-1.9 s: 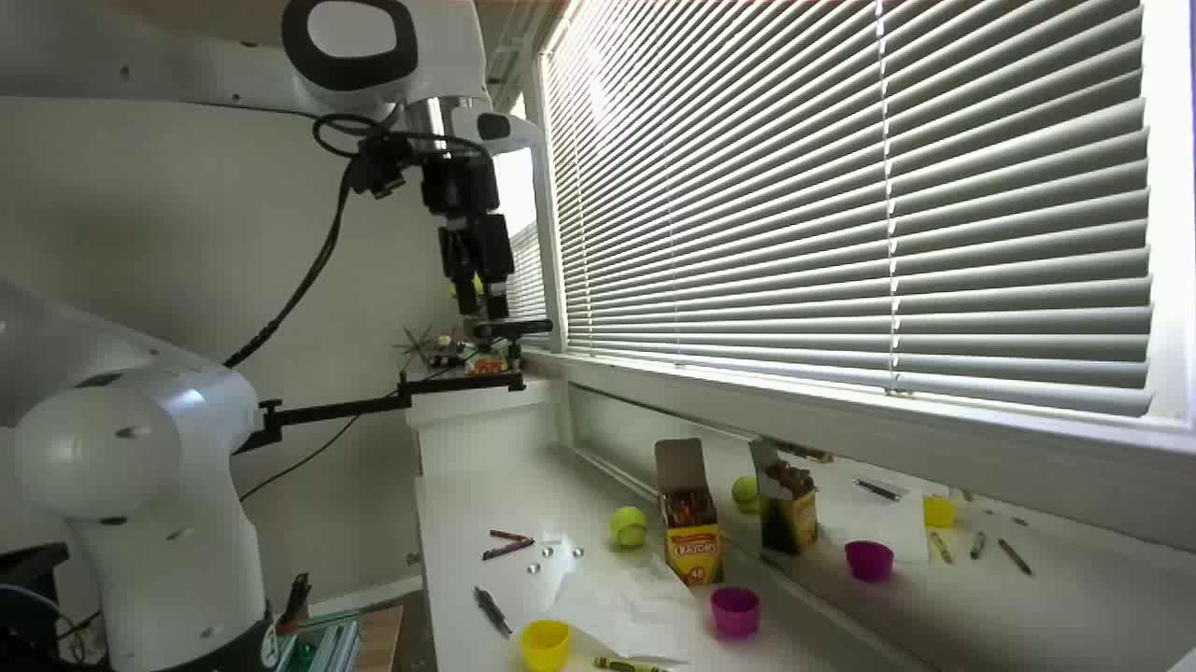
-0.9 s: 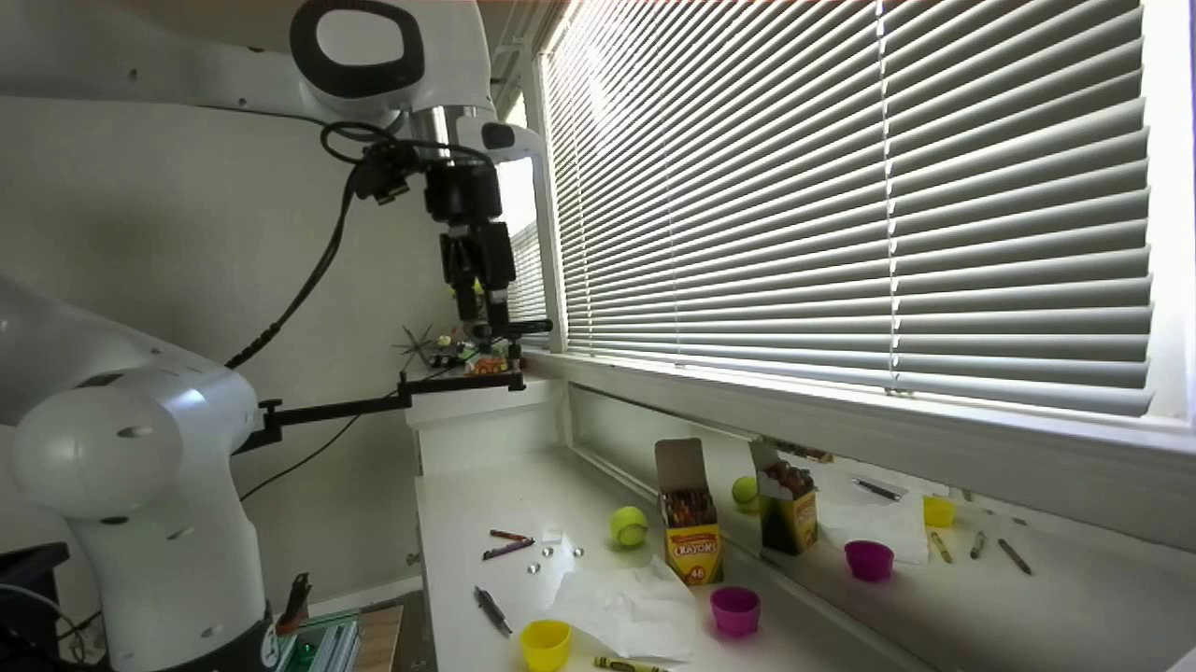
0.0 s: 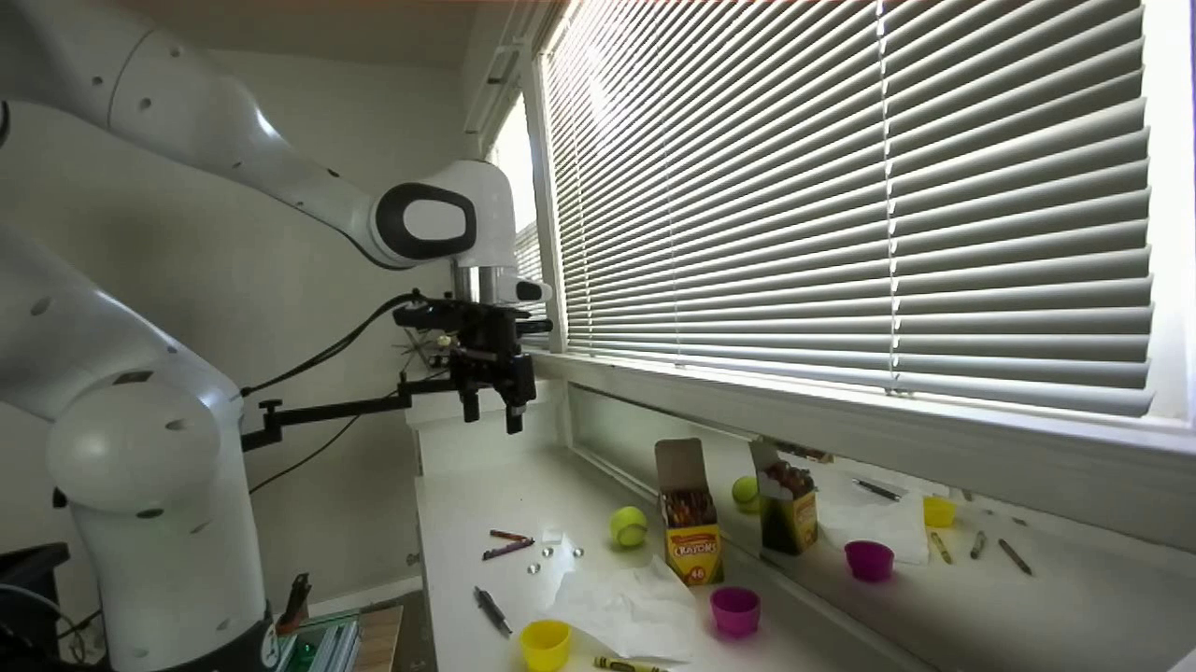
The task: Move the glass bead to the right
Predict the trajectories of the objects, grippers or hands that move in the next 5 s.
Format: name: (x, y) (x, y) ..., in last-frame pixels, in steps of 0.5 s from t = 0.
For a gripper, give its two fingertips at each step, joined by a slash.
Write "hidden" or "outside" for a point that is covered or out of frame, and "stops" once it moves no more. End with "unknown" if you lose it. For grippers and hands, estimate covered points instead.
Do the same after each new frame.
gripper: (513, 431)/(474, 420) (514, 456)/(474, 444) (523, 492)/(478, 482) (531, 520)/(484, 513) (545, 544)/(498, 537) (570, 551)/(522, 543) (569, 560)/(526, 551) (558, 566)/(531, 559) (548, 567)/(525, 562) (541, 565)/(530, 563) (548, 557)/(537, 555)

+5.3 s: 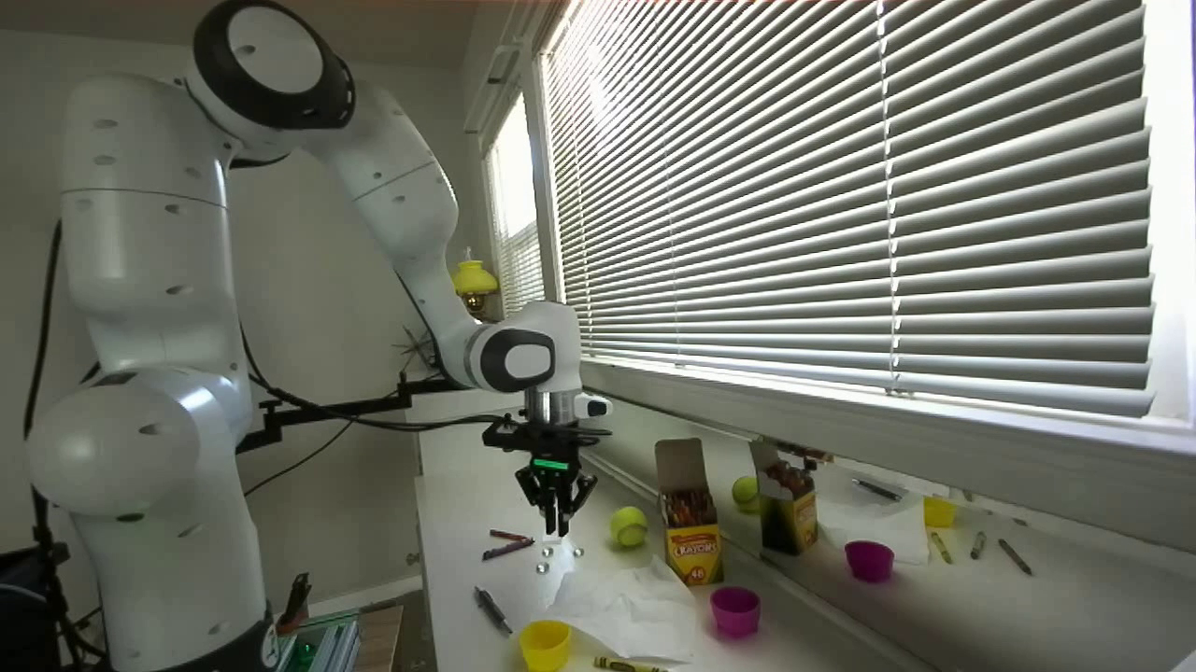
gripper: (562, 534)/(551, 531) (568, 522)/(549, 517) (568, 515)/(524, 505) (565, 523)/(518, 514) (565, 529)/(518, 521) (560, 545)/(511, 536) (554, 553)/(521, 549) (554, 554)/(526, 552) (550, 562)/(524, 561) stops

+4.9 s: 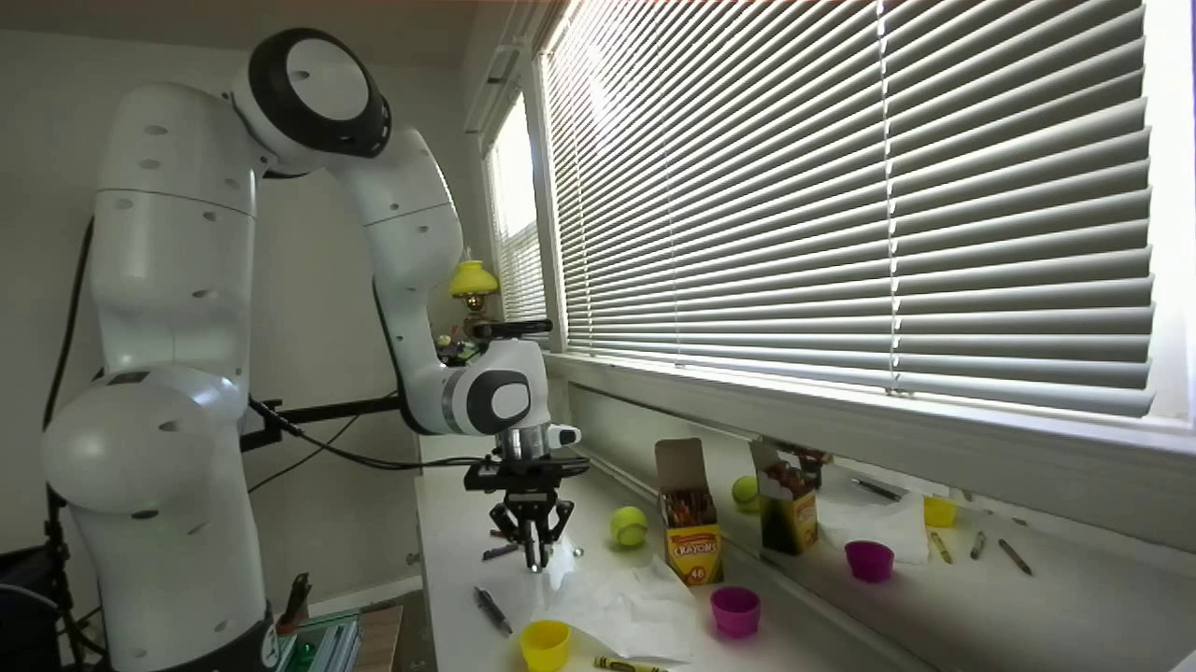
clear glass bead: (534, 567) (529, 567) (529, 567) (529, 567) (548, 564) (588, 567) (621, 577) (649, 588) (672, 598) (685, 615) (699, 630)
gripper: (544, 563)/(533, 563) (550, 563)/(523, 563) (539, 567)/(521, 567) (537, 565)/(524, 566) (555, 563)/(542, 564) (596, 567)/(583, 565) (630, 580)/(617, 575) (657, 594)/(646, 588) (682, 600)/(671, 593) (692, 618)/(681, 610) (704, 636)/(693, 625)

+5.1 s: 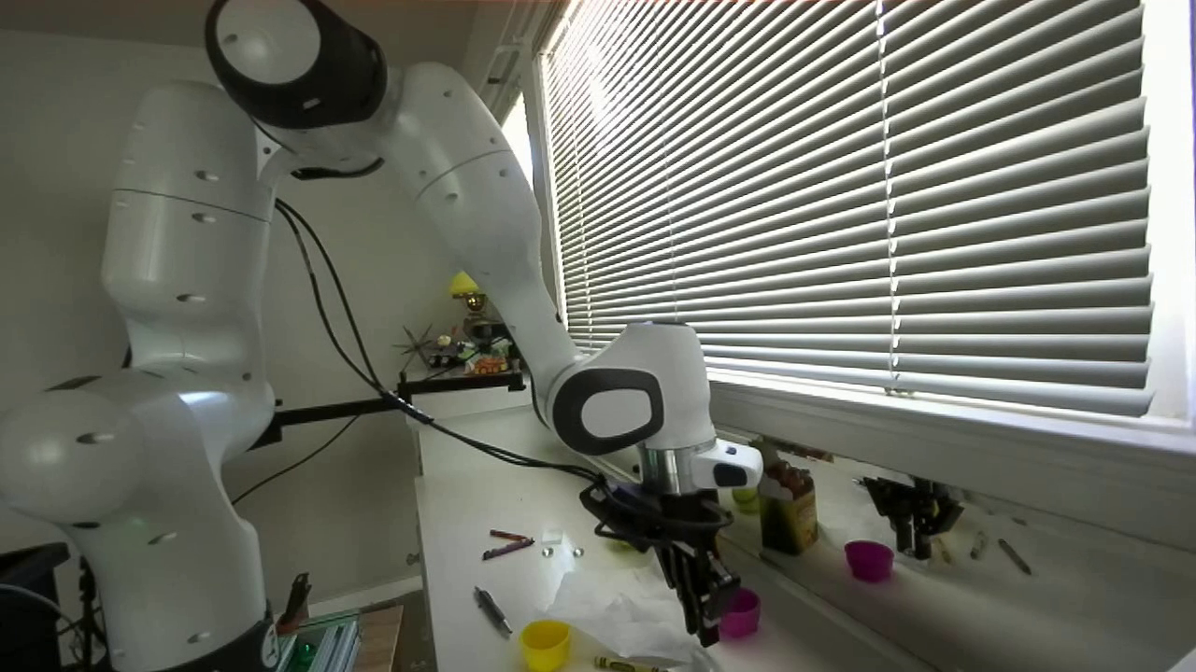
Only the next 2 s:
gripper: (708, 640)/(696, 630) (716, 654)/(696, 636) (713, 633)/(671, 600) (641, 588)/(601, 558) (606, 549)/(568, 524)

